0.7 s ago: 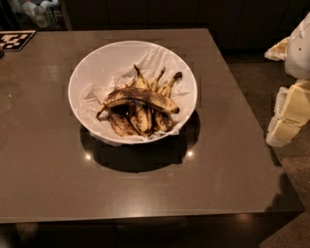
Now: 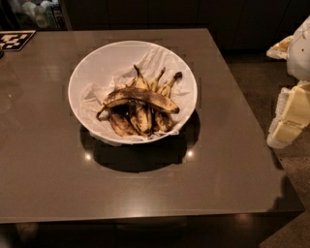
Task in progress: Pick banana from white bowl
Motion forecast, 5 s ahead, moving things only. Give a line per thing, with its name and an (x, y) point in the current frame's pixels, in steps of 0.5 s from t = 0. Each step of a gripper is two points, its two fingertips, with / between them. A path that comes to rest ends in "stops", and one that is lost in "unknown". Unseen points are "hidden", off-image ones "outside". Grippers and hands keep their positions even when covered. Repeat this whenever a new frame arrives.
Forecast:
robot gripper with yellow fingers: (275, 145)/(268, 54) (263, 143)/(261, 69) (251, 140)/(254, 83) (244, 135)/(249, 76) (226, 127)/(232, 70) (210, 122)/(217, 65) (206, 121)/(213, 63) (172, 117)/(172, 64) (149, 116)/(147, 66) (134, 117)/(131, 70) (133, 117)/(130, 75)

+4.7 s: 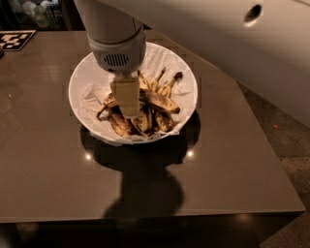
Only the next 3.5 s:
robot gripper with yellow fingers: (131, 117)/(128, 73) (134, 117)/(131, 77) (137, 117)/(134, 81) (138, 112)/(136, 87) (137, 108)/(136, 92) (137, 108)/(136, 91) (138, 107)/(137, 90) (140, 106)/(139, 88)

